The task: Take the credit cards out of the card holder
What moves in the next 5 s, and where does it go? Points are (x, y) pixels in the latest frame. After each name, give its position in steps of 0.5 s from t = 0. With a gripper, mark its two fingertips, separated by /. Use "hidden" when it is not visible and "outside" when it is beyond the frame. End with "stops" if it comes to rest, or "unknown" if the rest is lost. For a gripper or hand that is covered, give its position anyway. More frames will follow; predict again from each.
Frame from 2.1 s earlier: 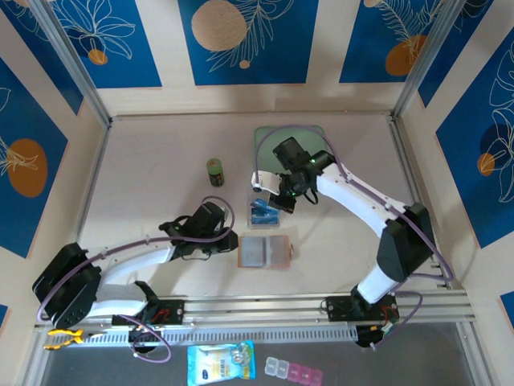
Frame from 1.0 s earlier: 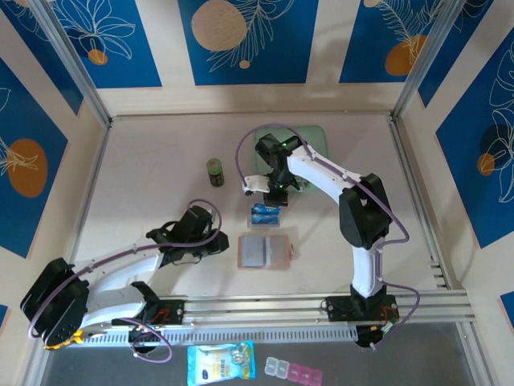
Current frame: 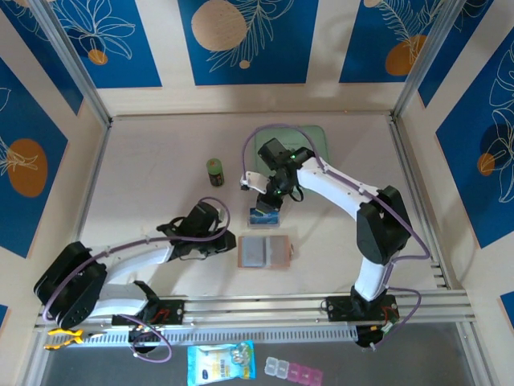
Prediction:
robot's left gripper: (232, 241)/(235, 240) (238, 244)/(240, 244) (240, 246)/(242, 245) (239, 249)/(241, 248) (239, 249)/(240, 249) (239, 249)/(240, 249) (238, 248)/(240, 248) (244, 242)/(245, 242) (247, 246)/(248, 246) (240, 247)/(240, 247) (238, 251)/(239, 251)
robot's right gripper: (268, 203)/(269, 200) (262, 222)/(265, 221) (258, 234)/(264, 234) (250, 242)/(261, 243) (256, 243)/(266, 245) (260, 244)/(269, 245) (264, 245)/(273, 246) (266, 245)/(274, 246) (267, 245)/(274, 246) (263, 243)/(268, 244) (261, 245)/(267, 246)

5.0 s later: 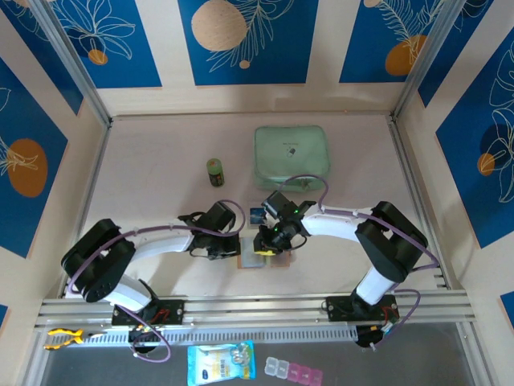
robot's left gripper: (239, 251)/(239, 251) (239, 251)/(239, 251) (237, 250)/(238, 250) (243, 246)/(244, 246) (249, 247)/(250, 247) (251, 247)/(252, 247) (259, 240)/(261, 239) (276, 241)/(278, 241) (274, 242)/(276, 242) (255, 244)/(257, 244) (246, 250)/(248, 249)
robot's right gripper: (261, 245)/(267, 246) (265, 244)/(270, 245) (267, 244)/(272, 246) (267, 245)/(273, 246) (268, 245)/(273, 246) (268, 244)/(273, 246) (278, 234)/(285, 236) (294, 229)/(301, 232) (291, 233)/(298, 236) (275, 238)/(281, 240) (267, 242)/(273, 243)

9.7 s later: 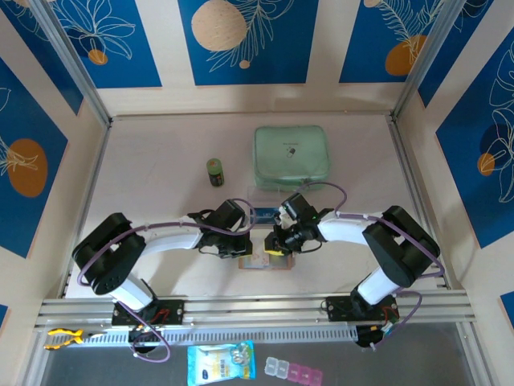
white credit card: (260, 252) (260, 252) (264, 251) (269, 249) (272, 247) (272, 239) (272, 227) (269, 204) (268, 190) (267, 195) (267, 203)
robot's left gripper: (250, 251)/(251, 250) (250, 250)/(250, 250) (250, 250)/(250, 250) (250, 250)/(250, 250) (250, 247)/(251, 247) (250, 241)/(250, 241) (249, 238)/(250, 238) (238, 239)/(242, 238) (238, 247)/(243, 246) (235, 244)/(240, 243) (223, 241)/(229, 239)
robot's right gripper: (270, 244)/(273, 246) (270, 242)/(271, 243) (280, 241)/(281, 241) (283, 240)/(284, 241) (283, 238)/(283, 238) (283, 229)/(283, 229) (282, 218)/(282, 218) (282, 197)/(282, 197) (280, 181)/(280, 181) (276, 187)/(276, 187) (276, 196)/(276, 196)

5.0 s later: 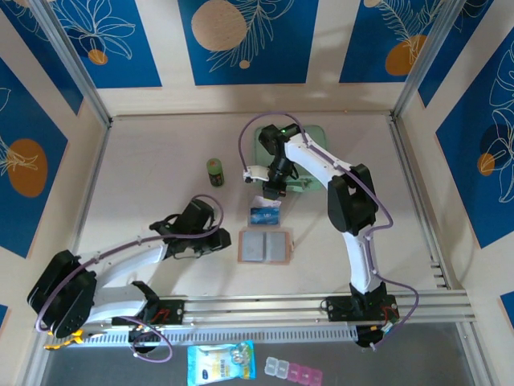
robot's left gripper: (223, 241)/(229, 239) (219, 242)/(225, 240) (220, 243)/(226, 241) (231, 240)/(235, 238) (237, 241)/(239, 240) (238, 240)/(240, 239) (238, 240)/(240, 240) (240, 241)/(241, 241) (242, 247)/(243, 247) stops
robot's right gripper: (276, 196)/(276, 196) (274, 200)/(274, 197) (274, 181)/(274, 178) (277, 194)/(278, 193) (278, 193)/(278, 193) (273, 189)/(273, 189) (273, 189)/(273, 189) (271, 191)/(272, 191) (264, 229)/(269, 229) (255, 236)/(263, 238) (256, 240)/(264, 241)

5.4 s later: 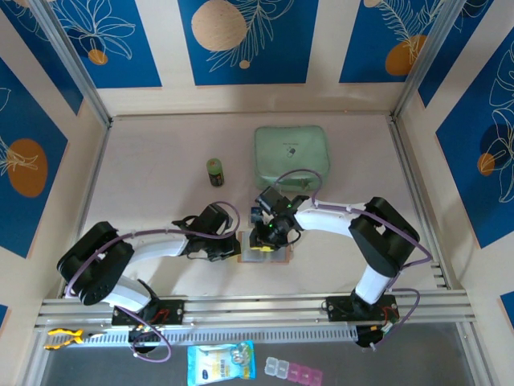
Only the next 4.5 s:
robot's left gripper: (240, 251)/(240, 250) (239, 251)/(240, 250) (239, 247)/(240, 247) (247, 243)/(251, 242) (252, 245)/(256, 244) (255, 245)/(258, 244) (257, 242)/(260, 241) (265, 237)/(269, 236) (274, 239)/(281, 237) (275, 239)/(286, 236)
robot's right gripper: (259, 240)/(266, 242) (264, 241)/(271, 243) (268, 243)/(274, 244) (269, 243)/(274, 244) (269, 243)/(274, 244) (269, 243)/(274, 244) (272, 237)/(277, 239) (290, 232)/(297, 233) (295, 234)/(302, 236) (300, 238)/(303, 239)

